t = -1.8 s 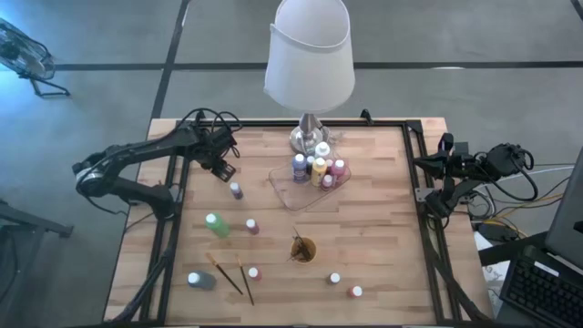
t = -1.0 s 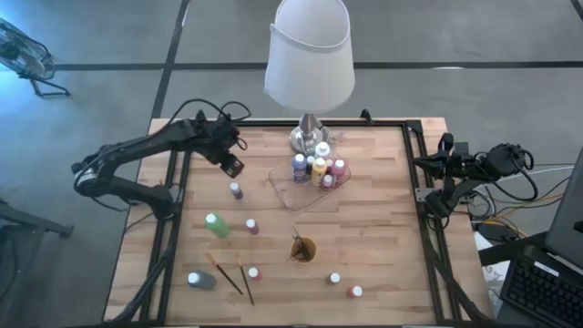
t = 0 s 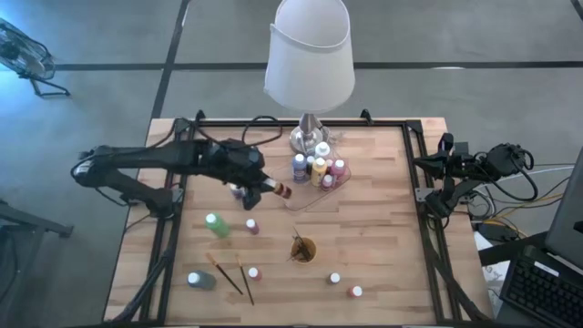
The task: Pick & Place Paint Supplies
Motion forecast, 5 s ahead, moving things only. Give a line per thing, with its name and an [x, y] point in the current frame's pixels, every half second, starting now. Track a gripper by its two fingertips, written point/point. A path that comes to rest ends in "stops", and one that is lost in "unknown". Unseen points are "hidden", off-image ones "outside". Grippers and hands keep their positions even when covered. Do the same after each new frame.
small brown paint bottle: [278, 188] hidden hidden hidden hidden hidden hidden hidden hidden hidden [307, 175]
robot's left gripper: [272, 178]/[274, 185] [296, 180]/[298, 188] [300, 175]/[303, 182] [302, 170]/[305, 177] [303, 172]/[307, 179] [303, 173]/[307, 179] [303, 171]/[307, 179] [302, 166]/[307, 175] [303, 164]/[309, 175] [300, 169]/[304, 180] [293, 197]/[295, 211]

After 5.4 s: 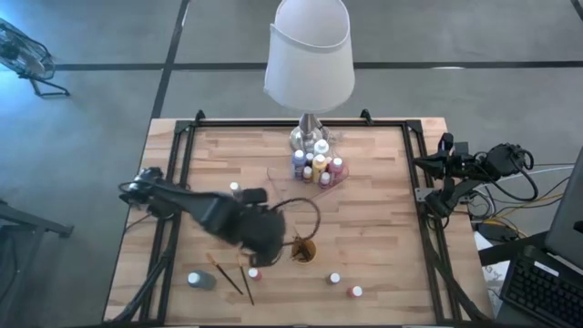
robot's left gripper: [272, 218]/[273, 234] [239, 226]/[242, 242] [225, 223]/[232, 236] [210, 208]/[219, 218] [208, 207]/[217, 217] [208, 209]/[217, 219] [209, 213]/[217, 223] stops

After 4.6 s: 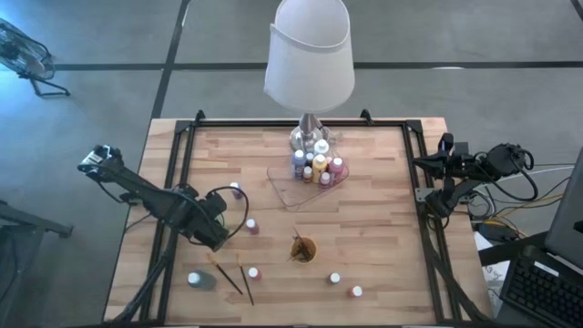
large green paint bottle: [217, 225] [217, 225] [218, 224] [225, 217] [252, 201] [281, 179] [298, 175] [304, 177] [311, 179] [314, 181] [316, 181]
robot's left gripper: [211, 215]/[218, 224] [212, 217]/[216, 224] [212, 217]/[216, 224] [218, 209]/[222, 217] [237, 195]/[241, 203] [267, 168]/[271, 176] [291, 165]/[294, 173] [300, 169]/[302, 177] [305, 171]/[307, 179] [310, 168]/[312, 175] [314, 168]/[316, 176]

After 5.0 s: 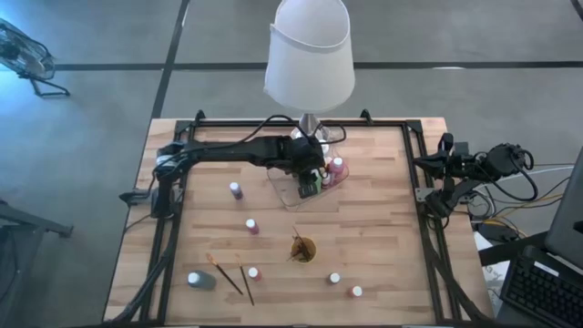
robot's left gripper: [314, 168]/[316, 176] [315, 166]/[318, 176] [316, 165]/[318, 176] [315, 163]/[318, 176] [310, 163]/[313, 175] [297, 173]/[299, 187] [267, 197]/[270, 212] [243, 223]/[246, 239] [233, 202]/[240, 215] [224, 181]/[232, 192] [228, 175]/[235, 183]

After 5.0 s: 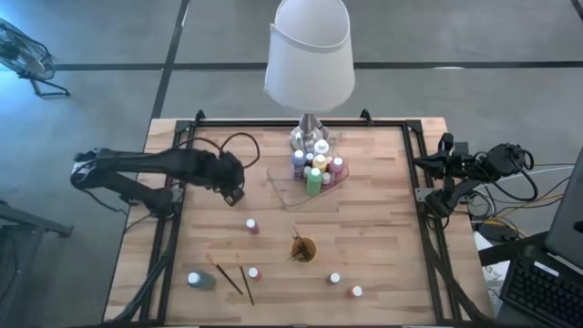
robot's left gripper: [228, 175]/[235, 183] [231, 179]/[238, 187] [234, 179]/[240, 187] [234, 180]/[241, 188] [235, 180]/[241, 188] [235, 182]/[242, 190] [235, 182]/[242, 190] [236, 183]/[240, 189] [237, 181]/[242, 187] [241, 175]/[245, 181] [253, 166]/[256, 173]

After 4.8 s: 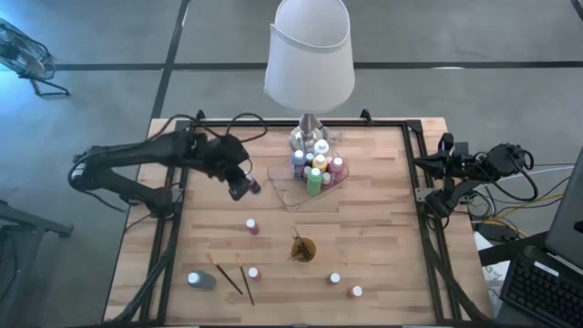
small dark purple paint bottle: [251, 184] [264, 180] [276, 176] [284, 173] [286, 170] hidden hidden hidden [288, 170] stops
robot's left gripper: [246, 172]/[250, 179] [271, 166]/[274, 173] [283, 169]/[285, 176] [282, 163]/[285, 170] [284, 163]/[288, 170] [286, 162]/[289, 168] [285, 159]/[290, 168] [280, 155]/[285, 164] [273, 174]/[277, 185] [265, 199]/[267, 211] [240, 218]/[242, 232]

